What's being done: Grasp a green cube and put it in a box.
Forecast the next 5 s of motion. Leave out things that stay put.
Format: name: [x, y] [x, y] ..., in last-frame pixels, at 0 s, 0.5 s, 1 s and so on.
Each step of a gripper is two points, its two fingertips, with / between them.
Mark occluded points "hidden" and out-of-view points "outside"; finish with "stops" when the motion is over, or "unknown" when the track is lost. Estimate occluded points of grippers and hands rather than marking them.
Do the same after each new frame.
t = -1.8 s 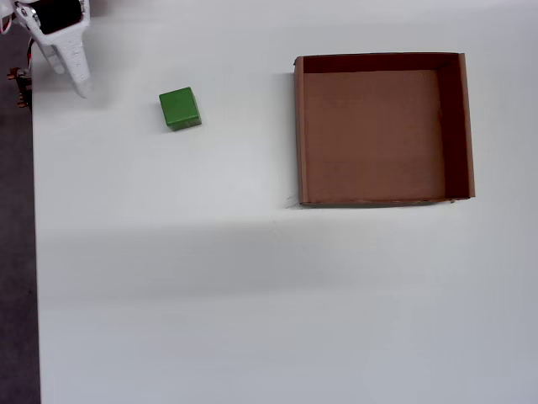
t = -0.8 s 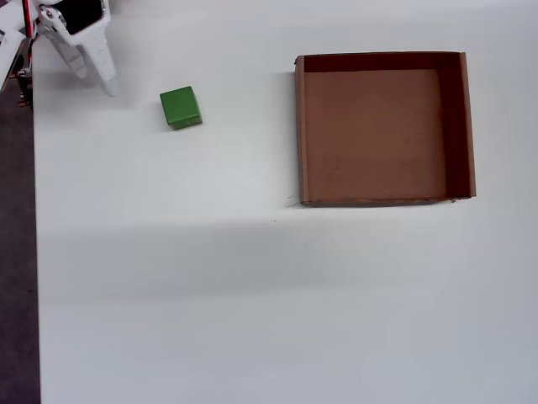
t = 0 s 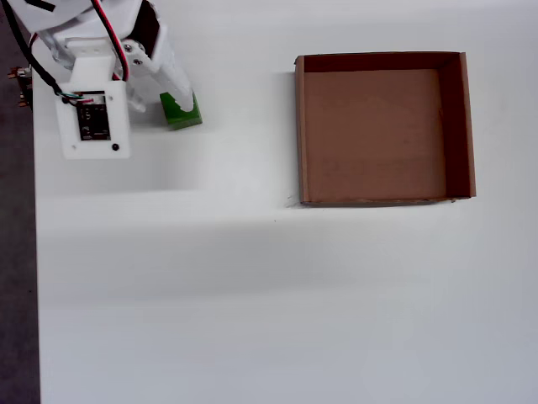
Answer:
gripper: [146, 122]/[162, 125] [154, 132]/[175, 134] [146, 105]/[171, 109] [154, 124]/[179, 126] [157, 126]/[181, 129] [160, 126]/[184, 129] [165, 129]/[187, 131] [165, 129]/[180, 130] [166, 132]/[176, 133] [172, 121]/[182, 122] [171, 133]/[187, 134]

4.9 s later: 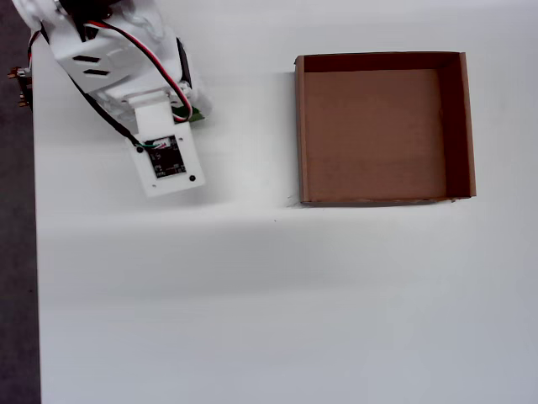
green cube: [183, 104] [183, 104] [183, 104] [183, 104] [181, 103] [179, 99] [178, 97] hidden [272, 75] [323, 84] hidden
gripper: [171, 133]/[185, 134] [170, 128]/[200, 130] [167, 131]/[197, 133] [168, 131]/[189, 133] [168, 131]/[179, 131] [168, 131]/[177, 131] [169, 121]/[178, 122] [212, 109]/[222, 107] [268, 85]/[278, 81] [322, 102]/[331, 98] [344, 116]/[353, 112]

